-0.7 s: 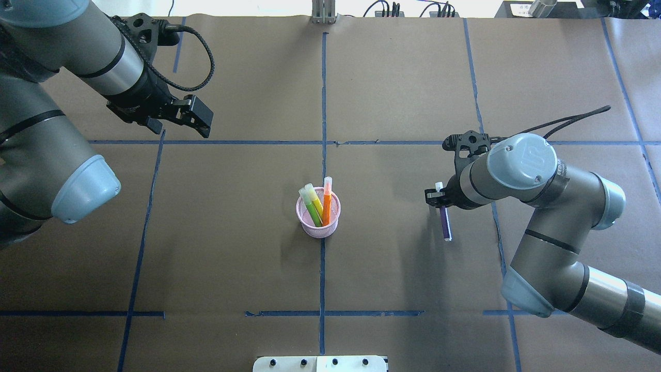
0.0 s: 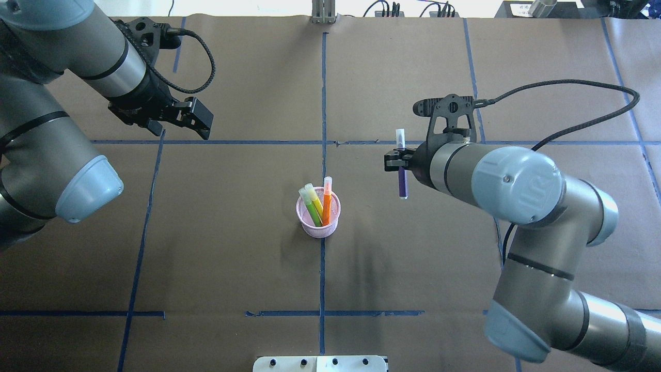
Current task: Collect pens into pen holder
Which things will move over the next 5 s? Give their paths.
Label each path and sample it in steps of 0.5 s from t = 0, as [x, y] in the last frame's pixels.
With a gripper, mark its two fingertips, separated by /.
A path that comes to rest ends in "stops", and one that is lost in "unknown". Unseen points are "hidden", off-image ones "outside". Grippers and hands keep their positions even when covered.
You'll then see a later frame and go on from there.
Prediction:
purple highlighter pen: [402, 164] [361, 170] [330, 175] [326, 183] [324, 195] [321, 208] hidden [321, 208] stops
robot's left gripper: [162, 132]/[206, 136] [163, 134]/[207, 137] [164, 135]/[208, 139] [165, 135]/[208, 139] [165, 135]/[209, 138] [165, 135]/[208, 138] [165, 135]/[208, 138] [159, 133]/[202, 137] [123, 119]/[166, 127] [31, 93]/[73, 107] outside
robot's right gripper: [397, 156]/[404, 155] [355, 159]/[364, 159] [327, 168]/[335, 168] [324, 176]/[332, 175] [320, 184]/[332, 183] [302, 188]/[344, 186] [303, 176]/[348, 175] [341, 160]/[386, 162] [411, 124]/[456, 123] [526, 105]/[568, 97] outside

